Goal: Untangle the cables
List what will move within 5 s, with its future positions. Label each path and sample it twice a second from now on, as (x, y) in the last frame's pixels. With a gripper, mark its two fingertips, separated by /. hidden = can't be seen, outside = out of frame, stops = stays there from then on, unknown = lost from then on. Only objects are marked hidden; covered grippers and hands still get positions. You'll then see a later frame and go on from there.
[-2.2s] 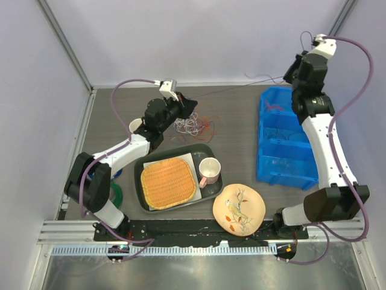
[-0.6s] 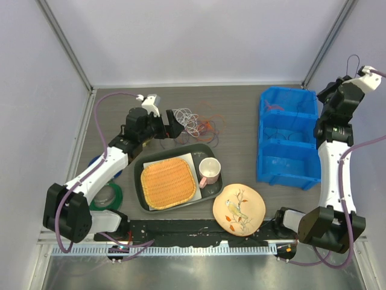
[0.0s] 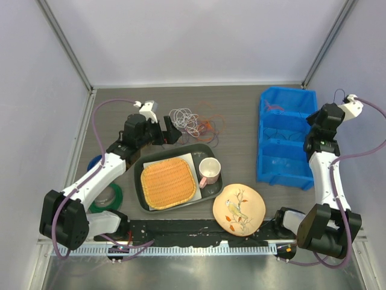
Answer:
dark purple cable: (314, 121) (304, 132) (303, 136) stops
red cable: (206, 121) (206, 121) (206, 121) (206, 121) (206, 121) (206, 121) (207, 121) (209, 121) (215, 112) (222, 104) (227, 103)
robot's left gripper: (163, 133)/(180, 132) (161, 133)/(179, 132) (161, 136)/(179, 135) (161, 137)/(179, 136) (161, 137)/(179, 136) (161, 138)/(179, 136) (162, 138)/(180, 136) (163, 138)/(181, 137) (164, 137)/(182, 136) (169, 136)/(186, 139) (209, 125)/(227, 132)
robot's right gripper: (319, 113)/(319, 113) (303, 124)/(310, 130) (250, 103)/(269, 104) (202, 111)/(216, 105) (200, 106)/(214, 101) (203, 109)/(211, 106) (209, 105)/(211, 104) (215, 103)/(215, 103) (247, 30)/(247, 30) (281, 12)/(281, 12) (247, 65)/(248, 65)

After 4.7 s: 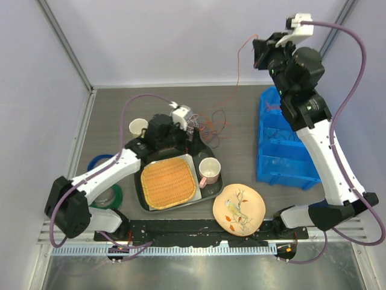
red cable: (225, 100) (232, 103) (234, 102) (216, 108) (207, 109) (213, 114) (212, 118) (212, 118) (215, 116) (220, 114) (226, 89)
violet cable: (212, 129) (209, 134) (209, 133) (204, 134) (200, 129) (204, 135) (204, 136) (204, 137) (209, 138) stops
orange cable: (213, 128) (214, 129) (213, 129) (208, 128) (205, 130) (208, 132) (209, 133) stops
robot's left gripper: (190, 137)/(206, 146) (212, 114)/(231, 120) (218, 108)/(220, 108) (206, 86)/(206, 86) (210, 76)/(211, 76) (226, 91)/(226, 91) (218, 90)/(219, 90) (213, 88)/(213, 88) (217, 94)/(217, 94) (204, 96)/(221, 105) (209, 115)/(226, 128)
robot's right gripper: (256, 41)/(256, 41) (257, 63)/(257, 63) (265, 68)/(265, 68) (242, 89)/(252, 85) (219, 127)/(230, 108) (209, 116)/(220, 101) (218, 121)/(232, 98) (211, 133)/(219, 110) (212, 106)/(229, 93) (209, 105)/(210, 104) (226, 48)/(226, 48)

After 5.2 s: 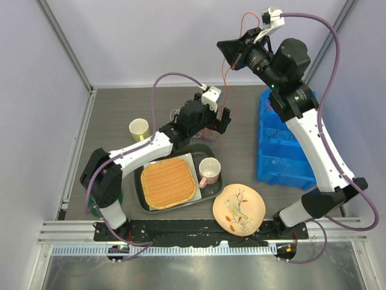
red cable: (229, 72) (268, 74) (299, 77) (293, 83) (281, 96) (288, 103) (289, 97) (288, 98) (289, 104) (289, 107) (289, 108)
dark purple cable: (181, 138) (181, 138) (181, 138) (181, 138) (181, 138) (181, 138) (181, 138) (181, 138) (181, 138) (181, 138) (187, 126)
violet cable: (207, 135) (203, 133) (200, 132) stops
orange cable: (212, 131) (208, 130) (204, 129) stops
robot's left gripper: (212, 108)/(230, 119) (193, 120)/(197, 120) (184, 117)/(184, 117) (181, 121)/(181, 121) (180, 122)/(180, 122) (181, 123)/(182, 123) (183, 124)/(183, 124) (184, 125)/(184, 125) (184, 125)/(185, 125) (186, 124)/(186, 124) (196, 98)/(196, 98)
robot's right gripper: (219, 43)/(219, 43) (280, 13)/(281, 13) (308, 60)/(308, 60) (310, 56)/(310, 56) (304, 62)/(304, 62) (309, 70)/(309, 70) (311, 51)/(311, 52) (303, 81)/(304, 81) (312, 74)/(315, 76) (295, 76)/(309, 82) (221, 120)/(229, 105)

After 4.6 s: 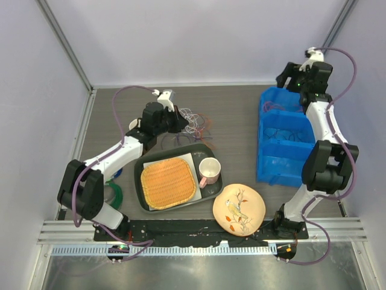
dark purple cable: (181, 138) (190, 122) (198, 107) (199, 101) (204, 104) (217, 105) (253, 84) (291, 57) (298, 56) (297, 89) (295, 113)
violet cable: (200, 132) (198, 133) (197, 134) (197, 134) (198, 134) (203, 133) (213, 132) (221, 131) stops
orange cable: (204, 129) (203, 130) (203, 130) (202, 131) (204, 131) (208, 130) (213, 128) (217, 126) stops
robot's left gripper: (187, 121)/(188, 121) (197, 92)/(198, 92) (205, 73)/(205, 73) (205, 63)/(205, 63) (196, 67)/(196, 67) (172, 118)/(190, 118) (173, 128)/(192, 129) (176, 135)/(194, 136) (184, 131)/(201, 134) (180, 133)/(197, 136) (178, 134)/(195, 137)
robot's right gripper: (276, 79)/(292, 81) (216, 127)/(222, 111) (198, 125)/(202, 111) (193, 122)/(197, 111) (192, 116)/(192, 116) (232, 81)/(233, 81) (292, 38)/(292, 38) (324, 11)/(324, 11) (327, 9)/(327, 9) (315, 68)/(316, 68) (321, 96)/(321, 96)

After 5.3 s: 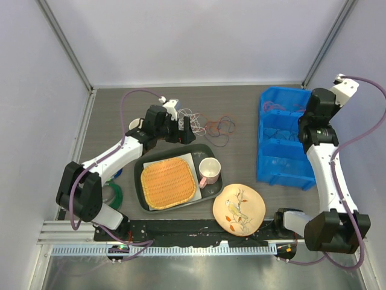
dark purple cable: (293, 123) (291, 131) (287, 133) stops
robot's left gripper: (178, 134)/(195, 137) (178, 135)/(195, 138) (178, 134)/(195, 137) (178, 136)/(195, 138) (176, 136)/(194, 138) (174, 140)/(192, 141) (173, 140)/(191, 142) (172, 141)/(190, 143) (170, 140)/(189, 142) stops
robot's right gripper: (329, 105)/(329, 106) (337, 105)/(337, 106) (320, 118)/(320, 119) (303, 122)/(314, 127) (307, 120)/(323, 133) (300, 121)/(313, 133) (301, 123)/(312, 137) (308, 132)/(308, 132) (303, 127)/(303, 127) (298, 117)/(298, 117) (297, 125)/(297, 125)

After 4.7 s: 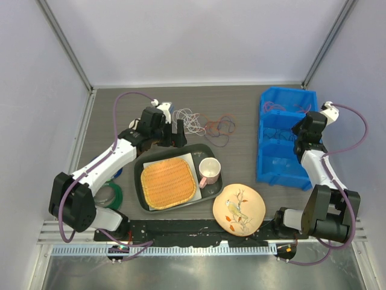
white cable: (188, 122) (189, 122) (191, 123) (191, 124) (189, 125) (182, 128) (173, 131) (170, 133) stops
violet cable: (221, 131) (221, 131) (221, 131) (220, 131) (222, 126) (235, 116) (247, 119) (248, 118) (244, 111) (235, 103) (227, 96)
robot's left gripper: (167, 139)/(186, 141) (169, 139)/(188, 140) (174, 126)/(193, 125) (175, 124)/(192, 123) (186, 121)/(186, 121) (174, 122)/(175, 122) (162, 122)/(167, 121) (200, 115)/(217, 125) (216, 136)/(231, 146) (224, 138)/(224, 138) (221, 80)/(221, 80)
robot's right gripper: (300, 124)/(300, 124) (288, 124)/(295, 130) (237, 114)/(252, 113) (222, 120)/(233, 119) (228, 110)/(228, 110) (261, 84)/(261, 84) (295, 92)/(295, 92) (271, 92)/(272, 92) (280, 90)/(281, 90) (279, 91)/(279, 91) (243, 95)/(243, 95)

